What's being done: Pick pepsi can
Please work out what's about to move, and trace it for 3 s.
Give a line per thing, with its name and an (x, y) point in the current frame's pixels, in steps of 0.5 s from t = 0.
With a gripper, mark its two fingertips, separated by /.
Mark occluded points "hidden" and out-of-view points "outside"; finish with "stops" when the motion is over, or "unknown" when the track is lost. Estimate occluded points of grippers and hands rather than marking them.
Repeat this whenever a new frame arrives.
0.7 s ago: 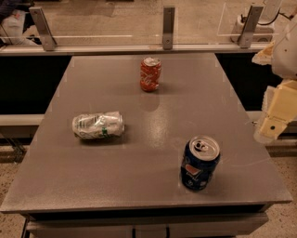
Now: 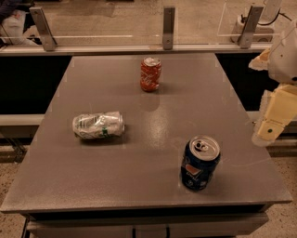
blue pepsi can: (200, 163) (200, 163) (200, 163) (200, 163) (200, 163) (199, 160) (197, 152)
robot gripper: (250, 66)/(258, 143) (222, 82)/(238, 160) (194, 98)/(219, 177) (192, 101)/(217, 182) (189, 109)/(215, 188) (188, 118)/(206, 177) (188, 129)/(198, 162)

